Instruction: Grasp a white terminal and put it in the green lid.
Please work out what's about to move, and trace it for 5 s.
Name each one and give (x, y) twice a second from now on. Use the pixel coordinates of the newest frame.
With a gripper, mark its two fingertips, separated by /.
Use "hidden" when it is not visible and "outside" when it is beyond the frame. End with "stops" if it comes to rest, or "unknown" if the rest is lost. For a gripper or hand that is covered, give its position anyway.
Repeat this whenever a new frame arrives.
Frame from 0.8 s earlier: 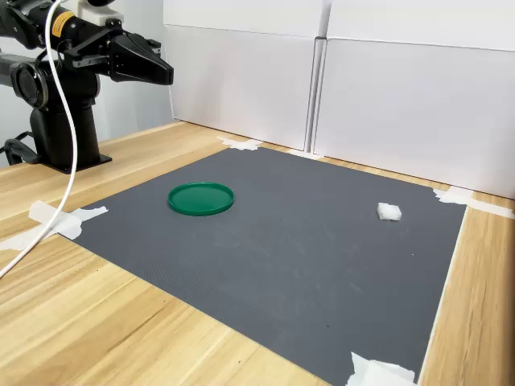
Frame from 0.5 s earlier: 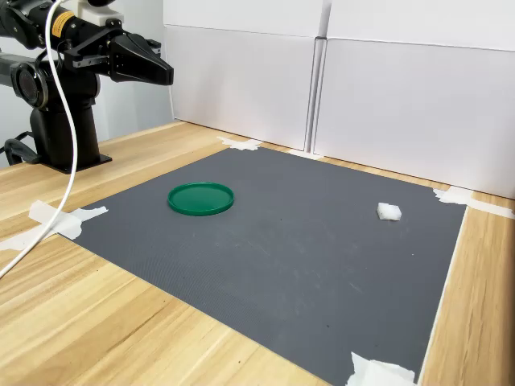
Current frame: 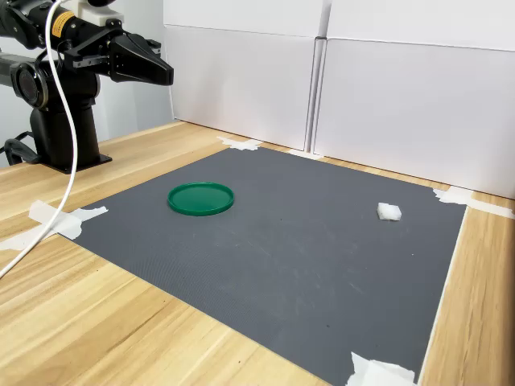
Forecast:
white terminal block: (389, 211) (389, 211) (389, 211) (389, 211) (389, 211) (389, 211) (389, 211) (389, 211) (389, 211) (388, 212) (396, 184)
gripper: (171, 83)/(171, 83) (183, 62)/(183, 62) (228, 38)/(228, 38) (261, 47)/(261, 47) (314, 35)/(314, 35) (326, 67)/(336, 70) (366, 78)/(409, 86) (373, 150)/(413, 172) (365, 187)/(401, 213) (365, 203)/(395, 227) (394, 194)/(414, 206)

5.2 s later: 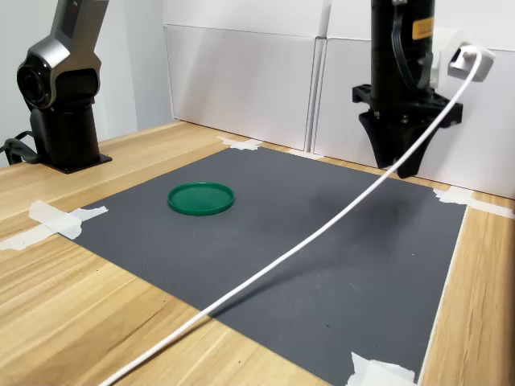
white terminal block: (401, 165) (324, 79) (263, 72) (213, 119) (187, 152) (200, 166) (196, 176) (192, 186) (190, 192) stops
gripper: (386, 168)/(407, 178) (340, 75)/(354, 80) (214, 86)/(217, 90) (179, 116)/(178, 122) (177, 156)/(178, 167) (187, 162)/(192, 174) (183, 162)/(188, 175) (186, 163)/(192, 178) (229, 86)/(229, 86) outside outside

